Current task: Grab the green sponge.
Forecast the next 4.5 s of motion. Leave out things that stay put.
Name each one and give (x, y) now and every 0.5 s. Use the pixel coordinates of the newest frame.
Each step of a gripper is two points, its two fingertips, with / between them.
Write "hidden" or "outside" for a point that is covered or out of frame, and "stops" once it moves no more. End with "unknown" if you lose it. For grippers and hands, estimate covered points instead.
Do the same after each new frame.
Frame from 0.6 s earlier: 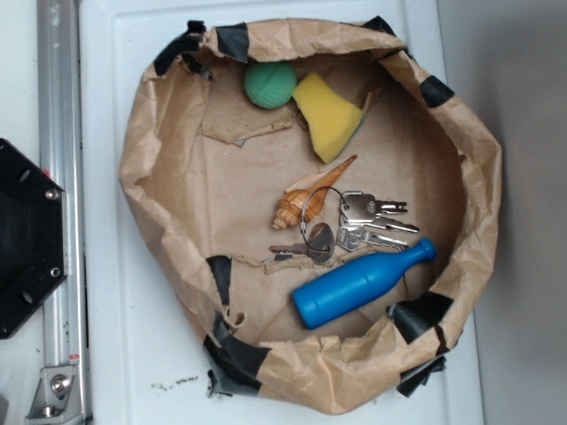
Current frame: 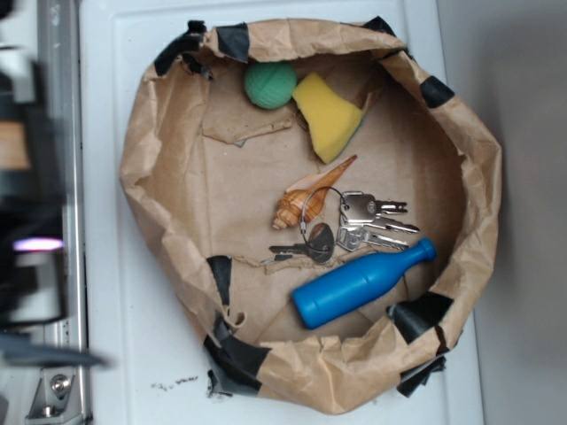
yellow and green sponge: (328, 116) hidden hidden hidden hidden hidden hidden hidden hidden (283, 107)
green ball: (270, 83) hidden hidden hidden (287, 87) (290, 87) (292, 89) hidden hidden (241, 134)
orange spiral seashell: (307, 196) hidden hidden hidden (315, 187) (315, 187) (318, 188) (323, 193) stops
black robot gripper: outside outside (288, 151)/(288, 111) (311, 152)/(326, 108) (335, 135)/(352, 96) (337, 132)/(355, 92) (347, 131)/(365, 91) (363, 136)/(378, 97) (337, 132)/(352, 92) (280, 140)/(306, 100)

